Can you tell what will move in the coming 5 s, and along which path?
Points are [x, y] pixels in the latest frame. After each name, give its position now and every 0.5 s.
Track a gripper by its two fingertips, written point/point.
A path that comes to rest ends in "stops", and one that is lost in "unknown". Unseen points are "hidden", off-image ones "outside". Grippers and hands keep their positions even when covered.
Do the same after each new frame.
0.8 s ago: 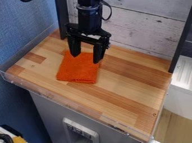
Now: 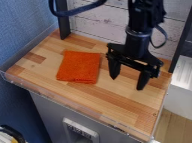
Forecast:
black robot gripper: [114, 79]/[139, 90] [119, 83]/[145, 95] [124, 88]/[151, 101] [125, 93]/[152, 105] [125, 95]/[151, 108] [125, 95]/[151, 108] [125, 96]/[150, 109] [122, 99]/[147, 112] [121, 105]/[145, 119] [122, 106]/[146, 119] [124, 100]/[148, 113]

